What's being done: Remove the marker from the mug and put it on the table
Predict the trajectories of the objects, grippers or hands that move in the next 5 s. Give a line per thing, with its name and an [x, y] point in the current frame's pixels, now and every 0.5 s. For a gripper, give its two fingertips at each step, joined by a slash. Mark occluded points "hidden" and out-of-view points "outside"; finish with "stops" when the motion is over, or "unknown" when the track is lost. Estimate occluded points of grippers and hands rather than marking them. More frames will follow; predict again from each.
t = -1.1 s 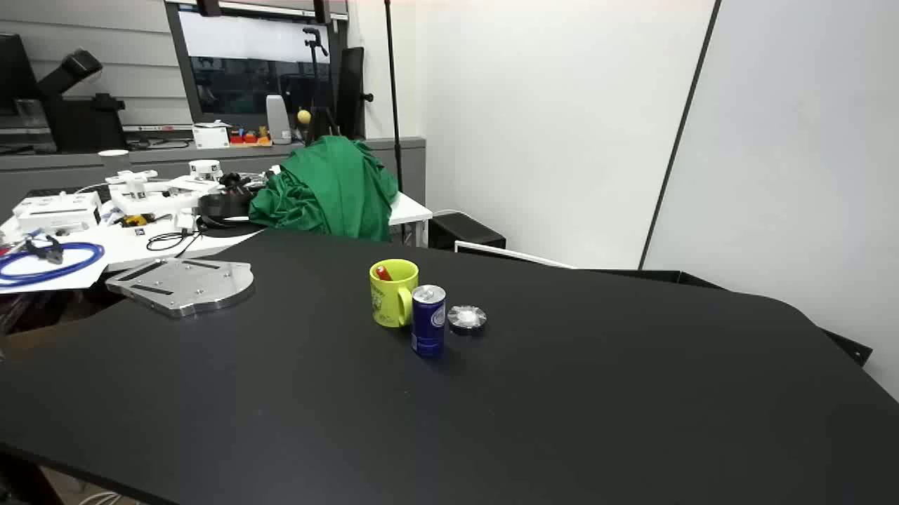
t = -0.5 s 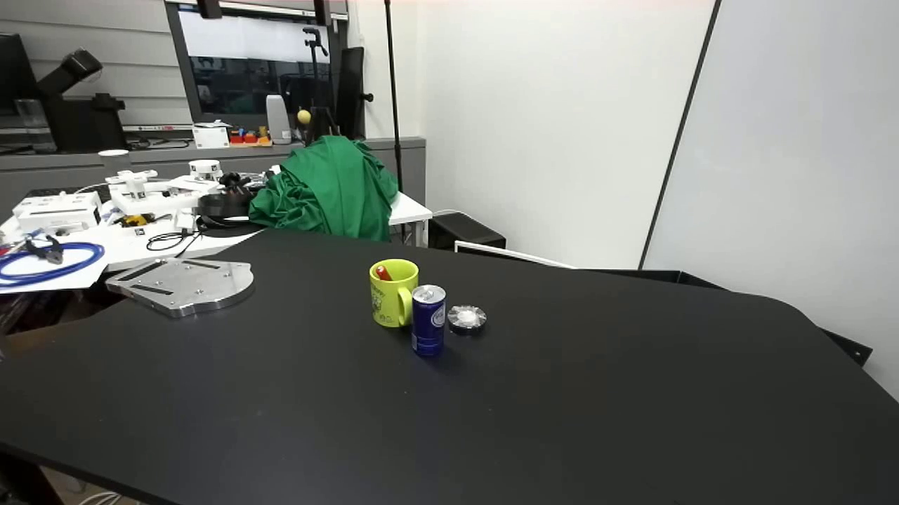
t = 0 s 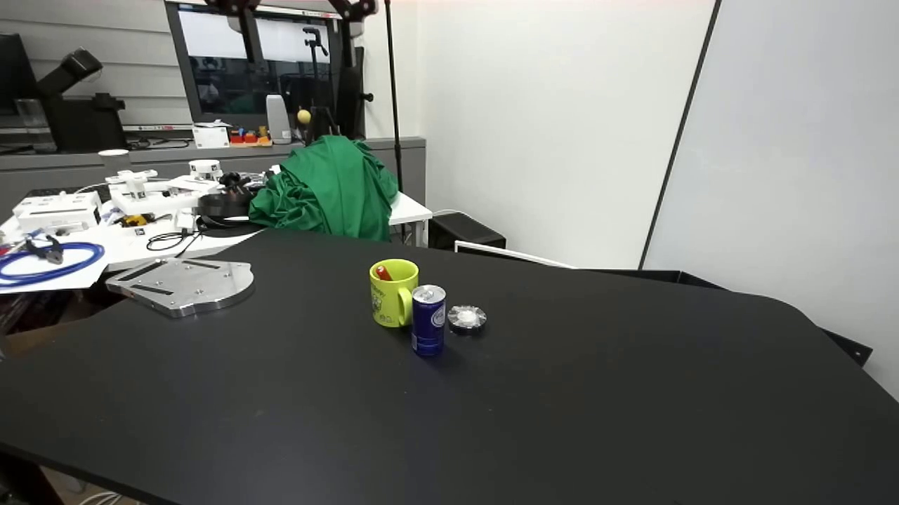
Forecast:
red-capped marker: [395, 292] [395, 292] [395, 292] [395, 292] [395, 292] [395, 292] [395, 292] [395, 292] [396, 290] [398, 282] [394, 250]
gripper: [349, 65]/[264, 63] [381, 127]/[314, 125] [404, 170]/[347, 167] [403, 202]/[355, 195] [402, 240]/[362, 228] [393, 268]/[359, 254] [391, 276]/[358, 261] [396, 283]/[364, 268] [387, 285]/[372, 277] [384, 281]/[377, 277] [381, 247]/[373, 243]

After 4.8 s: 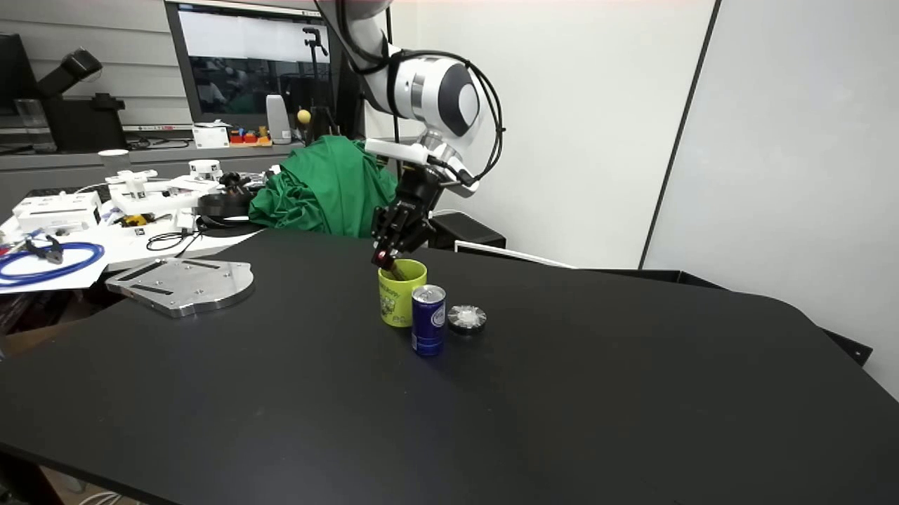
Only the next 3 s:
red-capped marker: [399, 275] [384, 213] [324, 175] [269, 202] [287, 252] [316, 285] [311, 297]
gripper: [384, 269]/[376, 266] [368, 200]/[361, 195] [306, 159]/[297, 155] [256, 197]/[244, 195] [277, 260]/[267, 258] [307, 300]/[298, 297] [316, 303]/[294, 298]

